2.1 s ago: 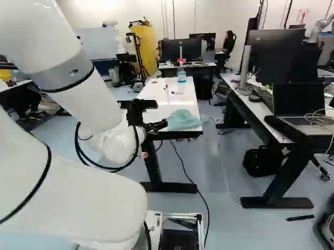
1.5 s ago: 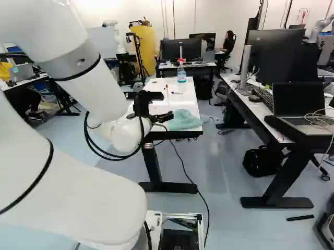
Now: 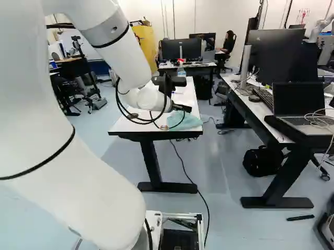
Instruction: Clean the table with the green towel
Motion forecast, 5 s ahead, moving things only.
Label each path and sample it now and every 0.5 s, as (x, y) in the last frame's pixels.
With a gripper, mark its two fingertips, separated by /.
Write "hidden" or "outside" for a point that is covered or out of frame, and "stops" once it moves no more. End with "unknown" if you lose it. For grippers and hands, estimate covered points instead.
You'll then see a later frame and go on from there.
green towel: (183, 120) (183, 120) (183, 120) (183, 120) (183, 120) (183, 120) (183, 120) (183, 119) (183, 117) (181, 112) (178, 109)
black robot gripper: (166, 108)/(191, 110) (168, 110)/(192, 113) (170, 111)/(194, 113) (171, 110)/(195, 112) (172, 112)/(196, 114) (176, 115)/(192, 117) (180, 114)/(188, 116) (181, 113)/(187, 113) (182, 109)/(186, 110) (180, 105)/(184, 106) (177, 102)/(181, 102)

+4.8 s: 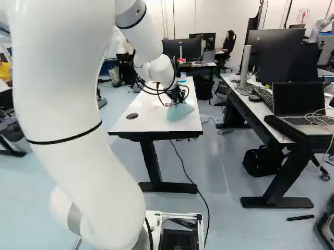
green towel: (180, 110) (176, 107) (172, 105) (170, 104) (167, 103) (166, 103) (166, 104) (166, 105) (165, 106) (161, 106) (155, 106)
black robot gripper: (178, 103)/(182, 104) (175, 100)/(178, 101) (171, 98)/(174, 98) (168, 97)/(172, 98) (165, 97)/(169, 97) (164, 97)/(168, 98) (164, 100)/(168, 100) (165, 102)/(168, 102) (164, 103)/(167, 103) (159, 103)/(163, 103) (152, 103)/(156, 103)

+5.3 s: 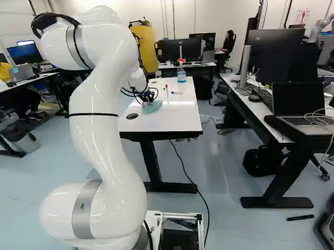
green towel: (151, 106) (152, 108) (152, 110) (153, 111) (159, 110) (164, 108) (162, 106) (157, 105) (151, 106) (148, 107) (150, 109)
black robot gripper: (149, 103)/(152, 104) (150, 105)/(154, 105) (151, 106)/(155, 107) (153, 107)/(157, 108) (160, 106)/(164, 107) (164, 104)/(168, 105) (160, 102)/(164, 103) (155, 101)/(158, 102) (149, 102)/(153, 102) (147, 103)/(150, 104) (149, 105)/(153, 106)

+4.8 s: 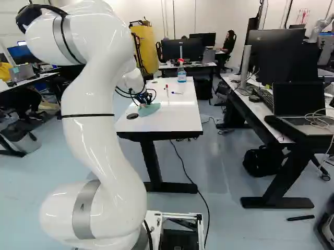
green towel: (149, 109) (153, 110) (159, 110) (165, 109) (164, 110) (161, 112) (158, 114) (156, 115) (160, 111) (166, 108) (169, 106)
black robot gripper: (147, 105)/(151, 105) (153, 106)/(157, 106) (159, 106)/(163, 107) (166, 106)/(170, 106) (165, 105)/(169, 105) (161, 106)/(165, 107) (157, 107)/(161, 108) (155, 107)/(158, 108) (159, 104)/(163, 104) (165, 101)/(169, 102) (168, 100)/(172, 100)

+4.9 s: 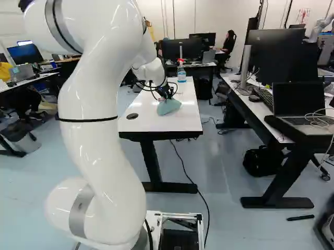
green towel: (169, 106) (171, 107) (171, 108) (173, 108) (176, 109) (177, 110) (173, 111) (167, 110) (163, 108) stops
black robot gripper: (168, 99)/(171, 99) (171, 102)/(175, 103) (171, 103)/(175, 104) (173, 104)/(177, 105) (178, 106)/(181, 106) (178, 107)/(182, 107) (172, 106)/(176, 107) (165, 105)/(169, 106) (162, 104)/(166, 104) (164, 103)/(168, 103) (164, 102)/(168, 102)

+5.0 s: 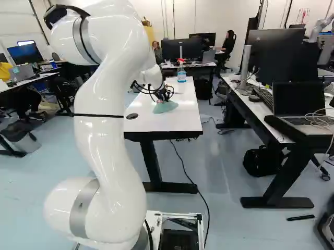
green towel: (165, 106) (163, 107) (163, 109) (162, 111) (162, 112) (164, 111) (168, 113) (172, 114) (178, 118) stops
black robot gripper: (164, 102)/(168, 102) (162, 100)/(166, 101) (162, 102)/(166, 103) (161, 104)/(165, 105) (162, 105)/(165, 105) (164, 103)/(167, 104) (168, 105)/(171, 105) (171, 106)/(175, 107) (174, 108)/(183, 109) (169, 106)/(189, 108) (167, 105)/(190, 107)

